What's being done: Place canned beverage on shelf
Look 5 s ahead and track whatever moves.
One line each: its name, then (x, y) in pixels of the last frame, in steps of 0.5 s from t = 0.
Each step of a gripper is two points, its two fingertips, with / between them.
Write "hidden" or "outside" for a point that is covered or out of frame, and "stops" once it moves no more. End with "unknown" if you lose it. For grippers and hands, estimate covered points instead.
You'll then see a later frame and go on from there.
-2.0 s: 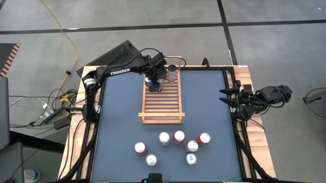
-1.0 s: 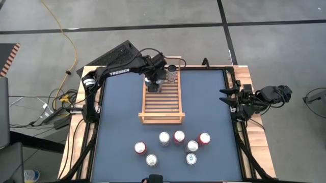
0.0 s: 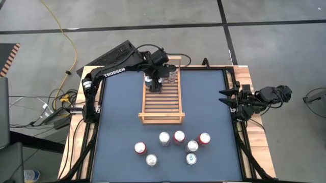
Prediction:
robot's left gripper: (163, 77)/(163, 86) (160, 93)/(159, 96) (158, 89)/(158, 89) (159, 87)/(159, 87) (157, 88)/(157, 88) (159, 86)/(159, 86) (163, 92)/(163, 92) (155, 97)/(155, 97) (140, 130)/(140, 130) (140, 159)/(140, 159) (143, 157)/(143, 157)
robot's right gripper: (219, 99)/(219, 92) (218, 100)/(218, 93) (218, 100)/(218, 93) (218, 100)/(218, 93) (219, 99)/(218, 94) (218, 100)/(218, 94) (218, 100)/(218, 94) (219, 98)/(219, 93) (221, 95)/(220, 91) (220, 94)/(219, 91) (207, 114)/(205, 105)

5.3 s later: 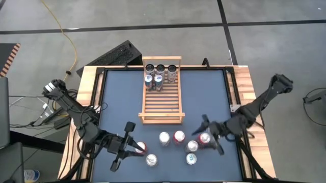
slim blue and silver can: (191, 159) (191, 159) (191, 159) (191, 159) (191, 159) (191, 159) (191, 159) hidden hidden (177, 151) hidden
robot's left gripper: (145, 153)/(144, 156) (146, 153)/(143, 162) (143, 161)/(138, 170) (143, 161)/(138, 169) (144, 159)/(139, 168) (144, 159)/(139, 167) (144, 159)/(139, 167) (144, 158)/(139, 167) (145, 154)/(141, 163) (147, 149)/(144, 158) (147, 149)/(144, 158)
robot's right gripper: (197, 147)/(192, 135) (200, 162)/(197, 148) (193, 169)/(190, 156) (193, 168)/(188, 155) (195, 167)/(188, 156) (194, 165)/(186, 154) (193, 165)/(186, 155) (193, 162)/(188, 153) (185, 162)/(185, 155) (176, 154)/(180, 148) (178, 150)/(182, 144)

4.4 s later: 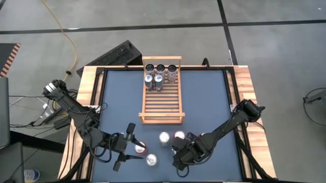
robot's left gripper: (147, 149)/(144, 158) (147, 149)/(144, 158) (147, 149)/(144, 158) (147, 149)/(144, 158) (147, 149)/(144, 158) (146, 148)/(144, 157) (146, 148)/(144, 157) (148, 149)/(146, 158) (164, 152)/(162, 160) (172, 148)/(172, 156) (178, 155)/(176, 167)
robot's right gripper: (177, 155)/(180, 149) (179, 151)/(183, 145) (177, 144)/(182, 138) (175, 147)/(180, 141) (176, 153)/(178, 144) (168, 156)/(170, 148) (173, 151)/(175, 143) (172, 154)/(175, 142) (180, 154)/(182, 140) (192, 163)/(196, 149) (194, 166)/(199, 152)

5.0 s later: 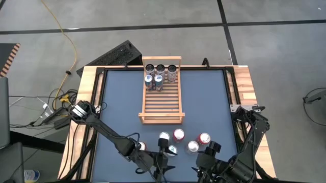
slim blue and silver can: (172, 151) (172, 151) (172, 151) (172, 152) (170, 161) (164, 170) (153, 174) (146, 175) (143, 176) (145, 176) (147, 176)
robot's left gripper: (178, 155)/(176, 167) (177, 146)/(176, 158) (178, 145)/(177, 157) (175, 148)/(175, 158) (175, 158)/(172, 166) (167, 173)/(159, 180) (161, 170)/(152, 176) (148, 179)/(139, 182) (147, 179)/(138, 181) (149, 179)/(140, 181) (150, 178)/(141, 180)
robot's right gripper: (194, 166)/(199, 152) (194, 166)/(199, 152) (194, 166)/(199, 152) (194, 166)/(198, 152) (195, 167)/(199, 153) (191, 174)/(194, 159) (177, 182)/(178, 166) outside/(160, 175) outside/(154, 168) outside/(152, 169) (154, 182)/(152, 169)

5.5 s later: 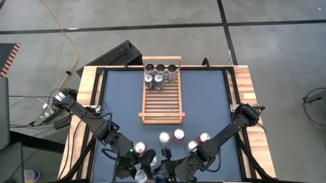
slim blue and silver can: (148, 177) (149, 172) (149, 167) (149, 159) (145, 143) (141, 128) stops
robot's left gripper: (154, 176)/(144, 180) (153, 163)/(145, 175) (149, 154)/(144, 170) (142, 136)/(142, 152) (140, 131)/(140, 145) (138, 118)/(139, 131) (139, 122)/(137, 135) (140, 122)/(139, 135) (141, 121)/(140, 134) (141, 121)/(140, 134) (139, 121)/(136, 137)
robot's right gripper: (154, 179)/(152, 172) (154, 174)/(153, 167) (153, 170)/(153, 163) (153, 160)/(154, 153) (147, 143)/(149, 137) (145, 131)/(147, 126) stops

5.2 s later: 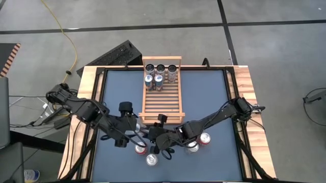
slim blue and silver can: (140, 129) (140, 131) (140, 132) (140, 131) (140, 129) (144, 120) (148, 111) (154, 100) (164, 83) (169, 79) (170, 80)
robot's left gripper: (139, 118)/(137, 134) (142, 121)/(140, 137) (141, 123)/(140, 135) (140, 124)/(138, 137) (140, 123)/(139, 135) (141, 125)/(139, 135) (142, 121)/(141, 132) (151, 91)/(152, 100) (160, 73)/(163, 81) (166, 75)/(168, 82) (168, 76)/(170, 83)
robot's right gripper: (144, 134)/(146, 127) (144, 134)/(146, 128) (145, 135)/(146, 129) (144, 136)/(146, 129) (143, 136)/(145, 129) (143, 139)/(145, 128) (163, 139)/(166, 126) (192, 136)/(196, 123) (203, 135)/(207, 122) stops

